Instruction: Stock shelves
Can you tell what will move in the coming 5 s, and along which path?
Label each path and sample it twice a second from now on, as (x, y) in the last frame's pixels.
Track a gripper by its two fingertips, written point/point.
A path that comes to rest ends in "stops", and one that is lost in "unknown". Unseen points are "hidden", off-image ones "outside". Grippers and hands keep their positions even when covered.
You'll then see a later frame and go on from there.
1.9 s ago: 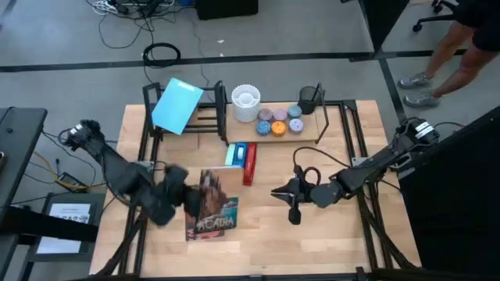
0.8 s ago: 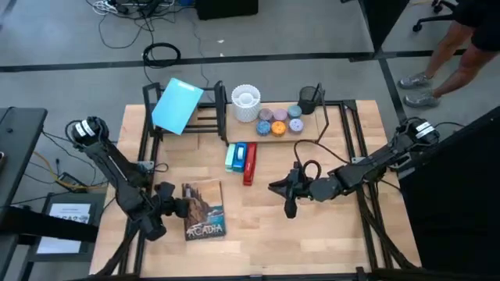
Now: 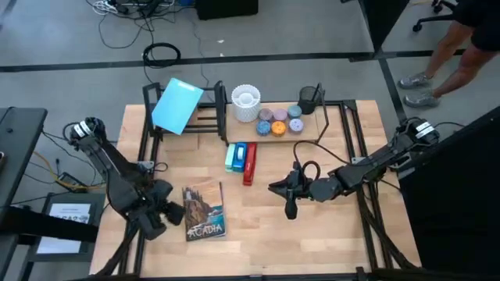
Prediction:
blue Yellowstone book: (177, 105) (177, 105) (177, 105) (177, 105) (176, 103) (175, 101) (183, 86) (201, 113) (211, 163) (215, 207) (208, 204)
left gripper: (181, 204)/(179, 214) (206, 148)/(205, 159) (219, 119)/(221, 131) (211, 113)/(216, 124) (205, 112)/(209, 119) (200, 110)/(202, 114) (201, 94)/(204, 98) (202, 118)/(205, 122) (203, 165)/(205, 169) (203, 208)/(204, 212) (204, 200)/(204, 206)

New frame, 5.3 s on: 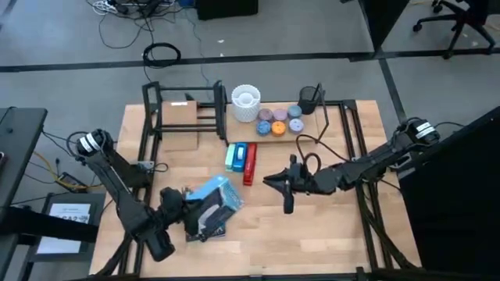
blue Yellowstone book: (209, 206) (209, 206) (208, 205) (206, 203) (206, 201) (205, 197) (202, 192) (200, 189) stops
left gripper: (202, 201)/(198, 211) (197, 198)/(202, 208) (208, 190)/(217, 198) (209, 185)/(218, 193) (205, 188)/(213, 194) (200, 189)/(208, 195) (196, 190)/(204, 196) (193, 191)/(200, 198) (184, 202)/(190, 210) (184, 202)/(187, 213) (184, 200)/(186, 213)
right gripper: (263, 178)/(262, 181) (263, 177)/(262, 181) (262, 181)/(262, 185) (263, 182)/(263, 186) (263, 183)/(263, 187) (263, 185)/(263, 188) (262, 185)/(262, 189) (258, 184)/(258, 188) (245, 180)/(245, 185) (241, 182)/(241, 189) (238, 186)/(239, 194)

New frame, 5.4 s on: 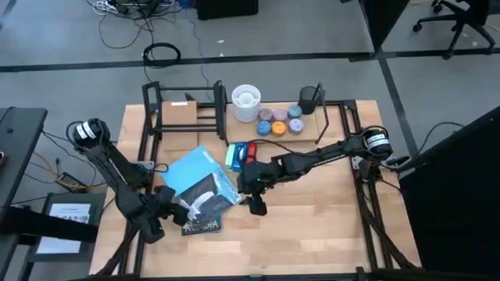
blue Yellowstone book: (201, 186) (201, 183) (201, 180) (206, 193) (206, 193) (227, 202) (231, 202) (234, 199) (218, 186) (211, 189) (208, 196)
left gripper: (185, 199)/(185, 213) (188, 193)/(188, 205) (190, 184)/(191, 190) (205, 187)/(205, 190) (210, 185)/(211, 189) (224, 186)/(222, 203) (250, 190)/(252, 205) (246, 192)/(248, 198) (218, 185)/(219, 189) (206, 187)/(207, 191) (200, 193)/(201, 197)
right gripper: (237, 189)/(238, 197) (236, 189)/(240, 203) (234, 188)/(238, 202) (229, 188)/(229, 191) (230, 187)/(230, 190) (254, 192)/(255, 195) (258, 191)/(259, 195) (262, 184)/(264, 196) (278, 175)/(278, 188) (278, 171)/(277, 184) (273, 169)/(272, 181)

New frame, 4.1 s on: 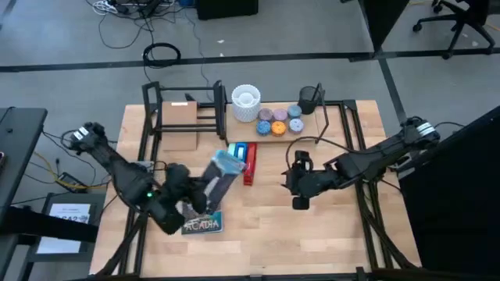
blue Yellowstone book: (213, 183) (210, 190) (207, 197) (204, 205) (201, 208) (199, 211) (199, 211) (199, 212) (202, 212) stops
left gripper: (211, 183)/(212, 187) (205, 189)/(206, 193) (199, 195)/(200, 199) (193, 201)/(194, 205) (190, 202)/(189, 209) (186, 205)/(183, 214) (178, 214)/(175, 222) (177, 219)/(175, 225) (182, 224)/(180, 229) (189, 228)/(188, 232) (194, 230)/(196, 234)
right gripper: (281, 173)/(281, 186) (277, 171)/(276, 183) (272, 169)/(271, 181) (267, 167)/(266, 178) (265, 170)/(265, 181) (259, 175)/(259, 186) (236, 192)/(237, 203) (223, 192)/(223, 201) (221, 186)/(222, 195) (221, 188)/(222, 197) (224, 194)/(224, 203)

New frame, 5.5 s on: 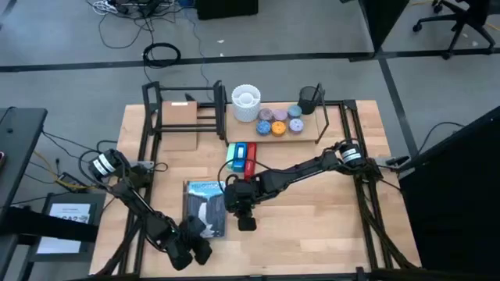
Acadia book: (203, 206) (203, 206) (203, 206) (203, 206) (203, 206) (203, 206) (203, 206) (203, 206) (205, 211) (209, 220) (211, 222)
blue Yellowstone book: (206, 209) (206, 208) (205, 207) (205, 207) (205, 207) (205, 207) (205, 207) (205, 207) (207, 212) (211, 221) (213, 224)
book with tan back cover: (180, 126) (180, 126) (180, 126) (180, 126) (180, 126) (180, 123) (180, 127) (183, 136) (188, 149) (193, 163) (194, 161)
black book rack: (185, 111) (185, 111) (185, 111) (185, 111) (185, 111) (185, 111) (185, 111) (185, 112) (185, 118) stops
left gripper: (200, 233)/(203, 236) (199, 235)/(203, 237) (201, 213)/(205, 217) (199, 178)/(205, 184) (184, 151)/(193, 155) (181, 145)/(189, 148) (184, 148)/(188, 149) (187, 153)/(190, 155) (193, 160)/(196, 162) (197, 166)/(200, 168) (195, 160)/(198, 161)
right gripper: (227, 200)/(227, 209) (226, 199)/(227, 209) (235, 196)/(236, 205) (249, 191)/(250, 201) (257, 190)/(258, 200) stops

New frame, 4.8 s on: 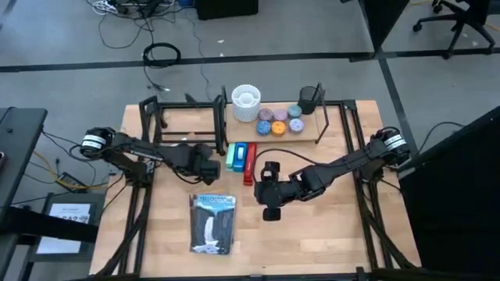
Acadia book: (211, 222) (211, 222) (211, 222) (213, 231) (216, 238) stops
blue Yellowstone book: (213, 224) (213, 224) (213, 224) (215, 233) (217, 240) stops
book with tan back cover: (195, 166) (191, 154) (199, 169) (209, 178) (213, 180) (214, 181) (216, 182) (216, 179) (222, 171) (248, 166) (268, 155)
left gripper: (196, 165)/(199, 166) (193, 152)/(196, 154) (197, 164)/(200, 165) (205, 176)/(208, 178) (207, 178)/(210, 180) (203, 178)/(206, 179) (205, 178)/(209, 180) (207, 167)/(213, 175) (206, 154)/(212, 169) (204, 173)/(207, 180) (217, 189)/(220, 194)
right gripper: (257, 192)/(258, 202) (256, 190)/(257, 201) (257, 192)/(258, 202) (255, 193)/(257, 203) (247, 197)/(250, 207) (236, 195)/(240, 204) (235, 191)/(238, 198) (235, 185)/(236, 189) (239, 179)/(241, 183) (268, 174)/(268, 177) (294, 163)/(293, 166)

